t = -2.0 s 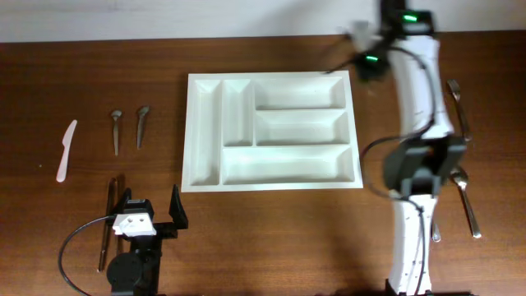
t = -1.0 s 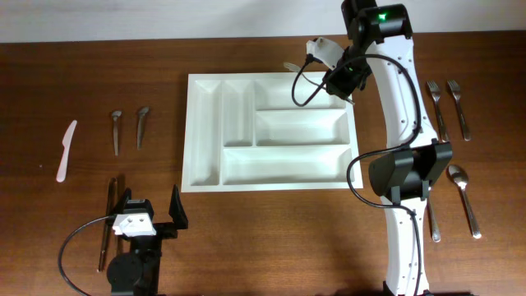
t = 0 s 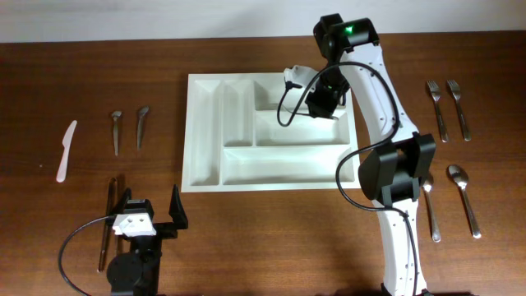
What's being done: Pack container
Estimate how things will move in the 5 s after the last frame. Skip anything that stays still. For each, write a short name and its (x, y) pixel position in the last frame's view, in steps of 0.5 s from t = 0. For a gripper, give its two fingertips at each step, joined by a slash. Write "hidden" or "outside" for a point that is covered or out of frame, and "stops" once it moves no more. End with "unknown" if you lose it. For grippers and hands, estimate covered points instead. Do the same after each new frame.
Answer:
metal fork: (304, 110) (299, 118) (298, 125) (297, 131) stops
robot's right gripper: (312, 116)/(312, 116) (309, 124)/(309, 124) (308, 128)/(308, 128) (312, 131)/(312, 130) (310, 133)/(315, 123) (356, 88)/(388, 70) (410, 85)/(449, 77) (415, 101)/(450, 96) (416, 105)/(450, 101) (417, 114)/(450, 111) (413, 118)/(445, 114)

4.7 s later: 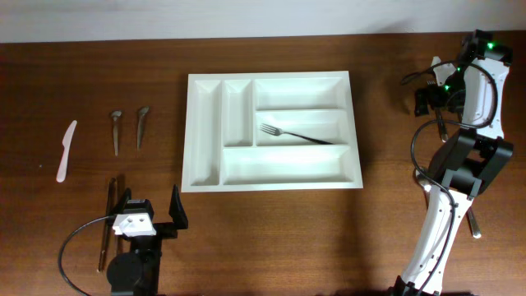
metal fork: (438, 110) (438, 110) (438, 110) (436, 110) (435, 111) (434, 111) (433, 110) (427, 106) (416, 98) (395, 90) (338, 88)
robot's right gripper: (416, 114)/(449, 110) (413, 119)/(445, 115) (415, 121)/(447, 117) (415, 121)/(447, 117) (423, 120)/(439, 118) (429, 119)/(436, 118) (433, 118)/(435, 118) (433, 118)/(435, 118) (432, 114)/(433, 113) (393, 98)/(394, 97) (343, 91)/(344, 90)

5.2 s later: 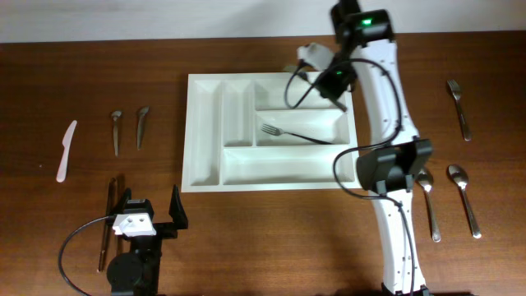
metal fork: (316, 88) (286, 99) (287, 99) (288, 100) (293, 107) (300, 120) (304, 138) (306, 127) (306, 126) (306, 132) (306, 136)
robot's right gripper: (321, 96)/(322, 95) (281, 111)/(282, 109) (294, 106)/(295, 104) (295, 105)/(295, 104) (304, 103)/(304, 103) (309, 129)/(309, 128) (307, 142)/(307, 142) (319, 127)/(319, 127) (314, 130)/(314, 128) (313, 130)/(313, 127) (311, 130)/(315, 106)

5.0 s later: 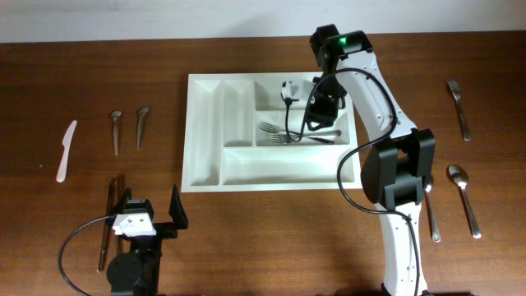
robot's right gripper: (311, 130)/(315, 106) (378, 64)/(414, 43) (443, 53)/(487, 46) (464, 80)/(504, 82) (442, 94)/(479, 96) (444, 103)/(479, 106) (442, 109)/(475, 112) (447, 109)/(470, 111) (451, 108)/(468, 108) (450, 111)/(465, 111) (455, 111)/(459, 111)

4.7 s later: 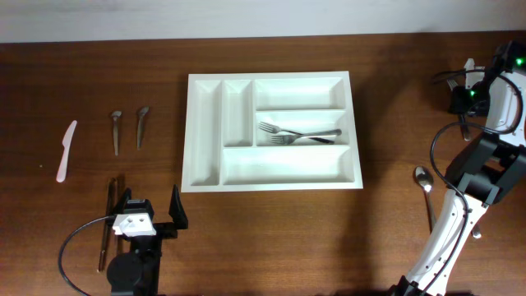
metal fork: (459, 109) (458, 109) (455, 102) (425, 81) (366, 72) (319, 88) (303, 103) (302, 128) (304, 134) stops
robot's right gripper: (451, 111)/(463, 111) (457, 111)/(457, 111) (458, 109)/(458, 109) (418, 73)/(419, 73) (350, 62)/(350, 62) (311, 91)/(311, 91) (302, 109)/(302, 109) (301, 118)/(302, 112) (302, 130)/(303, 118) (320, 90)/(344, 60) (401, 83)/(450, 67)

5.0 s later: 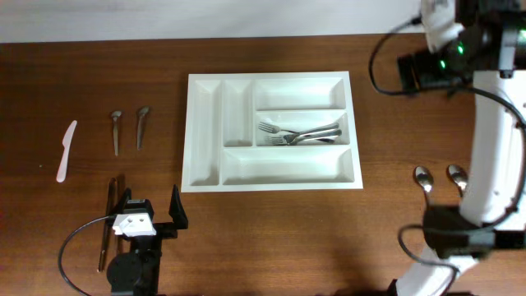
large metal spoon: (428, 202) (428, 202) (428, 202) (428, 202) (428, 202) (428, 202) (428, 202) (429, 202) (429, 203) (405, 142) (365, 103)
robot's right gripper: (401, 83)/(450, 67) (406, 162)/(448, 157) (408, 188)/(446, 190) (402, 196)/(438, 196) (410, 199)/(446, 200) (407, 201)/(442, 202) (416, 201)/(438, 201) (424, 200)/(430, 200) (428, 200)/(428, 200) (415, 150)/(415, 150) (356, 80)/(356, 79)

